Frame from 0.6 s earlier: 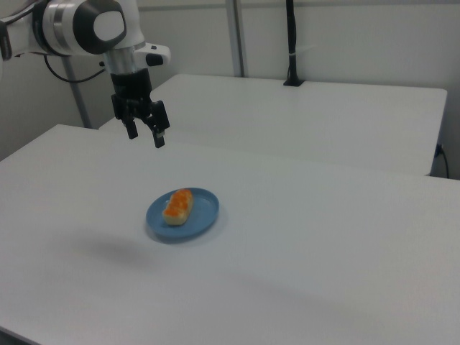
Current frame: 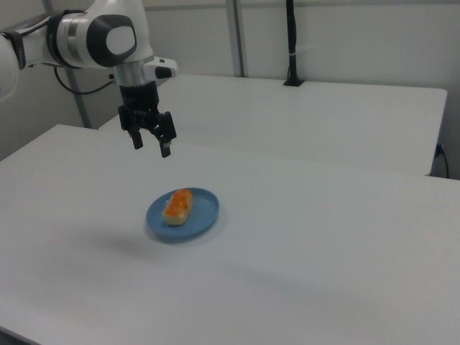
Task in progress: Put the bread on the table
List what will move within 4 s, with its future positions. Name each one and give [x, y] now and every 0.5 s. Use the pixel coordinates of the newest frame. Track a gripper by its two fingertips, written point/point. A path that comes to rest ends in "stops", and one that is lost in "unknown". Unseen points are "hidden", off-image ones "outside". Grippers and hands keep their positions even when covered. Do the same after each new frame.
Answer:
golden bread roll: [178, 207] [178, 207] [178, 207] [178, 207] [164, 219] [149, 232] [137, 245] [137, 256] [137, 265]
gripper: [166, 157]/[141, 149] [166, 157]/[141, 150] [183, 179]/[159, 172] [189, 204]/[163, 201] [189, 210]/[176, 209] [169, 202]/[156, 201] [143, 253]/[130, 250] [150, 270]/[128, 265] [164, 211]/[135, 206]

